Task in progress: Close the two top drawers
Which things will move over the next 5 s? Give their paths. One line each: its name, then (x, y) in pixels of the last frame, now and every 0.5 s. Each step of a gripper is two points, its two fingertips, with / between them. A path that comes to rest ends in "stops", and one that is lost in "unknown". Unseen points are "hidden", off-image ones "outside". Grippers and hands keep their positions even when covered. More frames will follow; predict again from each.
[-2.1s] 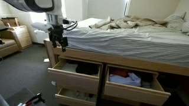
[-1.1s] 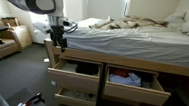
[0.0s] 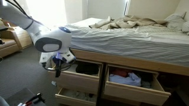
gripper: (58, 76)/(58, 68) (57, 90)/(59, 81) (63, 95)/(65, 85) (65, 98)/(69, 88) (61, 95)/(65, 85) (74, 92)/(77, 84) (74, 83)/(74, 76) (74, 82)/(74, 75) (73, 81)/(73, 74) stops

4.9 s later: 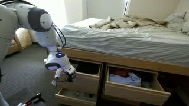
wooden drawer with black clothing: (76, 74) (76, 74) (76, 74) (76, 74) (77, 74) (78, 71) (80, 68) stops
gripper: (72, 82)/(73, 75) (78, 78)/(78, 71) (81, 85)/(82, 78) (75, 91)/(76, 82) (81, 87)/(81, 79) (85, 84)/(85, 77) (91, 73)/(90, 67) (94, 73)/(92, 66) (92, 82)/(92, 74) (93, 91)/(94, 82) (112, 102)/(113, 88)

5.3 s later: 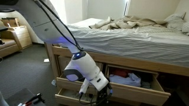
wooden drawer with blue and red clothing: (135, 85) (135, 85) (135, 85) (135, 85) (135, 85) (135, 85) (134, 84) (133, 81) (132, 79) stops
gripper: (110, 102)/(111, 89) outside outside outside outside/(122, 101) outside/(119, 102) (112, 97)/(114, 88) (114, 88)/(115, 80) (115, 82)/(116, 75) (117, 84)/(118, 76) (115, 77)/(115, 70)

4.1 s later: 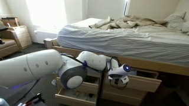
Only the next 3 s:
gripper: (115, 82)/(116, 75) (117, 84)/(118, 76) (114, 75)/(114, 69) (113, 75)/(113, 69) (111, 83)/(112, 76) (111, 85)/(111, 78) (112, 78)/(112, 71)

